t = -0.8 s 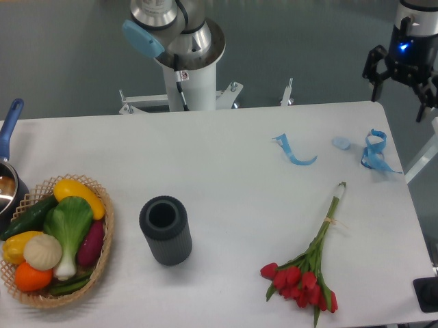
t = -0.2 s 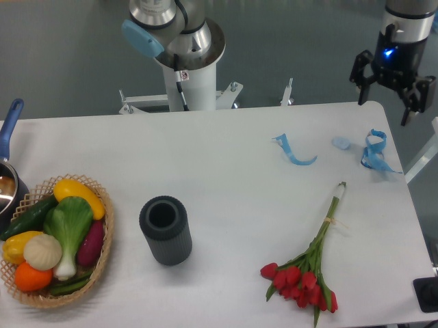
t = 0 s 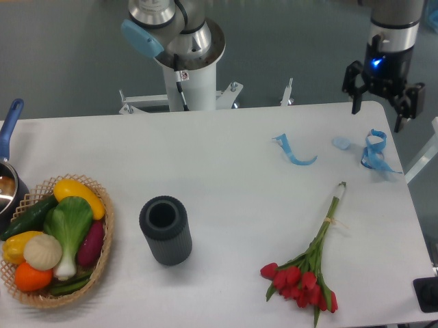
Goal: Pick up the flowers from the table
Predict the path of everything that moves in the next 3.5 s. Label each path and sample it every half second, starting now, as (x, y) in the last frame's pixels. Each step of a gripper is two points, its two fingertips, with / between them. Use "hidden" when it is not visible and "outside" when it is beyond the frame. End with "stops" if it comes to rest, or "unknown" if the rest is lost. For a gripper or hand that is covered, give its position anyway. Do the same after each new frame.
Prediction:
red tulip bouquet: (309, 266) (309, 266) (309, 266) (309, 266) (309, 266) (309, 266) (316, 271) (320, 271)
gripper: (399, 126)/(359, 110) (364, 157)/(325, 141) (337, 193)/(300, 176) (339, 223)/(303, 206) (340, 244)/(304, 229) (327, 250)/(304, 240) (324, 251)/(316, 248) (332, 247)/(327, 246)

